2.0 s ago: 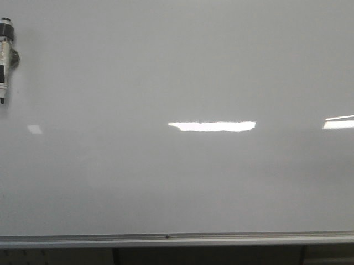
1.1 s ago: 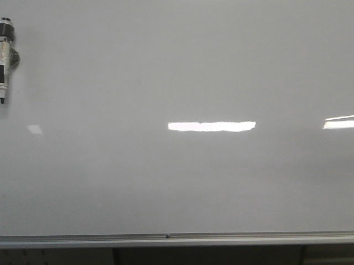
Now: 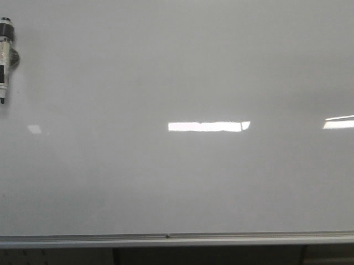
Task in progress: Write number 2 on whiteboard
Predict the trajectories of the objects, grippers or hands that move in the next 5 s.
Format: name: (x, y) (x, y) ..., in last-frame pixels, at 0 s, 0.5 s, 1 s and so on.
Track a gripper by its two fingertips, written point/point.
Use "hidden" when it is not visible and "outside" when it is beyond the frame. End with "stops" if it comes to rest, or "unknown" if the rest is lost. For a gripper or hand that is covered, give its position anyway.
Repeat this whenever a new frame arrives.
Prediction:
black-tipped marker with taped magnet: (6, 59) (6, 59) (6, 59) (6, 59) (6, 59) (6, 59) (6, 59) (6, 59) (5, 56) (1, 39) hidden
left gripper: outside outside outside outside outside outside (4, 50)/(6, 78) (17, 56)/(13, 82) (25, 58)/(16, 83) (15, 44)/(5, 72) outside

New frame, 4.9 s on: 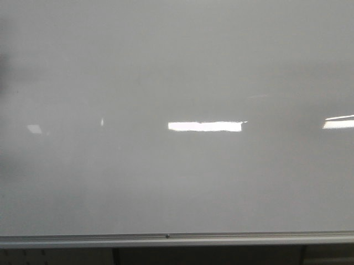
black-tipped marker with taped magnet: hidden hidden hidden hidden (146, 26) (165, 32) (167, 32) (252, 21) (326, 16) (334, 27) (328, 35)
left gripper: outside outside outside (44, 36)/(52, 25) (117, 81)/(127, 65) (133, 85)/(144, 70) (135, 86)/(145, 70) outside outside outside outside
right gripper: outside outside outside outside outside (234, 28)/(211, 12) (233, 21)/(214, 7) outside outside outside (348, 33)/(347, 21)

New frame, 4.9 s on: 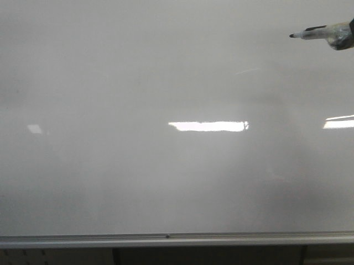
black-tipped marker with taped magnet: (332, 35) (310, 37) (296, 41) (310, 63) (321, 72) (288, 51) (262, 47) (255, 45) (121, 16) hidden (4, 47)
left gripper: outside outside outside outside outside (101, 32)/(116, 7) (174, 66)/(190, 39) (217, 78)/(234, 56) (96, 34)/(85, 26) outside (13, 54)/(5, 68)
right gripper: (352, 32)/(352, 22) (326, 38)/(321, 18) (309, 44)/(301, 18) (323, 74)/(313, 45) (335, 90)/(327, 55) (334, 61)/(327, 23) (328, 51)/(316, 15) (326, 49)/(310, 11) outside outside outside

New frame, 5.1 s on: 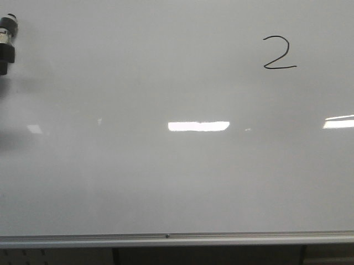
left gripper: (13, 54)/(5, 68) (5, 56)/(5, 75) outside outside outside outside outside outside outside outside outside

